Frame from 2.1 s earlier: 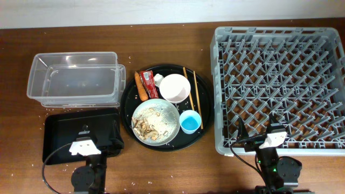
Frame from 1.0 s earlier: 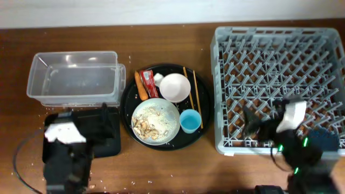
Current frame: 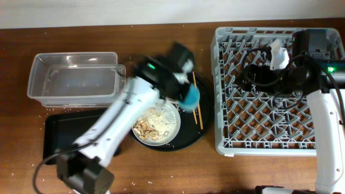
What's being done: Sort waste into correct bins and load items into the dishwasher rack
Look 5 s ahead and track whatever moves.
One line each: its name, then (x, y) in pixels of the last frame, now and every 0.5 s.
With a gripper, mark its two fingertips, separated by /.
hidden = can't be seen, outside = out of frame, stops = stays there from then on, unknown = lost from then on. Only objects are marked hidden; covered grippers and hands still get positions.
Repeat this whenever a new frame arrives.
blue cup: (189, 98) (229, 104) (268, 111) (308, 117) (298, 119) stops
small white bowl: (175, 88) (175, 88) (175, 88) (175, 88) (175, 88) (237, 81) (296, 72) (278, 69) (259, 87) stops
robot's left gripper: (180, 91)/(180, 91) (172, 54)/(172, 54) (170, 58)/(178, 53) (163, 59)/(174, 54) (130, 69)/(149, 64) (68, 64)/(106, 59) stops
robot's right gripper: (237, 79)/(262, 84) (189, 70)/(198, 49) (217, 61)/(224, 55) (303, 109)/(318, 120) (197, 80)/(211, 80) (201, 84)/(201, 84) (319, 73)/(319, 74) (283, 69)/(283, 69) (186, 91)/(201, 86) (187, 104)/(190, 103) (188, 100)/(194, 98)

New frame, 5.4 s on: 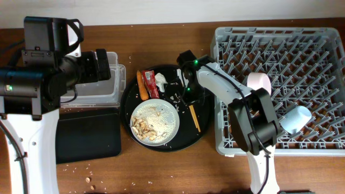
wooden chopstick: (192, 104) (194, 103) (195, 103) (199, 91) (226, 90) stops
wooden chopstick: (189, 102) (190, 101) (190, 101) (188, 104) (188, 105) (197, 97) (227, 68) (227, 82) (226, 91) stops
red wrapper: (150, 84) (150, 84) (150, 84) (150, 90) stops
carrot: (142, 86) (142, 86) (142, 86) (141, 92) stops
grey plate: (155, 122) (155, 122) (155, 122) (157, 128) stops
rice and food scraps: (151, 123) (151, 123) (151, 123) (154, 130) stops
robot's left gripper: (68, 64)/(105, 59) (68, 64)/(105, 59) (68, 64)/(105, 59) (68, 64)/(105, 59) (68, 64)/(105, 59) (68, 64)/(105, 60) (68, 64)/(105, 60) (68, 64)/(105, 60) (68, 64)/(105, 60) (97, 60)/(130, 58) (162, 88)/(163, 88)
robot's right gripper: (188, 103)/(190, 101) (190, 101)/(193, 100) (188, 95)/(193, 93) (196, 99)/(196, 99) (206, 79)/(216, 77) (193, 112)/(193, 111) (223, 89)/(229, 89) (250, 115)/(286, 106) (235, 120)/(263, 116) stops

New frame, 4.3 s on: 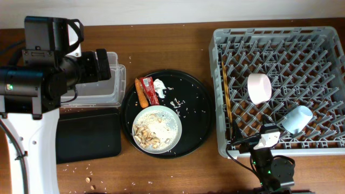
crumpled white tissue: (160, 88) (160, 88) (124, 80) (99, 76) stops
red wrapper: (149, 91) (149, 91) (150, 91) (152, 91) (140, 90) (119, 89) (98, 87) (90, 87) stops
carrot: (141, 93) (141, 93) (141, 93) (141, 94) (141, 94) (141, 94) (142, 94) (127, 107) (102, 129) (95, 135) (95, 135)
grey plate: (157, 129) (157, 129) (157, 129) (157, 129) (157, 129) (157, 129) (157, 129) (158, 130) (158, 130) (158, 130) (162, 119)
rice and food scraps: (154, 131) (154, 131) (154, 131) (154, 131) (154, 131) (154, 131) (154, 131) (155, 132) (155, 132) (155, 132) (157, 119)
robot's left gripper: (68, 64)/(105, 60) (158, 84)/(172, 87) (108, 64)/(108, 64) (144, 89)/(160, 90) (128, 66)/(128, 66) (128, 89)/(143, 88) (139, 83)/(143, 82) (140, 97)/(145, 96) (95, 135)/(99, 132) (164, 117)/(181, 122) (181, 132)/(182, 133)

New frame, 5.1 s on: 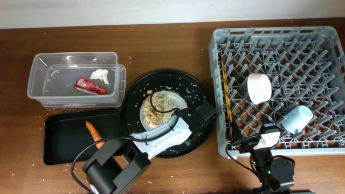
carrot: (95, 135) (95, 135) hidden (112, 129) (112, 129) hidden (112, 129) stops
grey plate: (164, 113) (124, 107) (98, 128) (93, 125) (144, 68) (223, 65) (230, 74) (233, 78) stops
rice and food scraps: (158, 112) (119, 109) (90, 136) (79, 140) stops
robot's left gripper: (182, 127)/(182, 127) (161, 111)/(161, 111) (114, 124)/(114, 124) (89, 116)/(89, 116) (161, 62)/(161, 62) (222, 63)/(222, 63) (192, 81)/(208, 75) (98, 92)/(134, 98) (85, 114)/(119, 117) (98, 121)/(128, 125) (98, 121)/(128, 125)

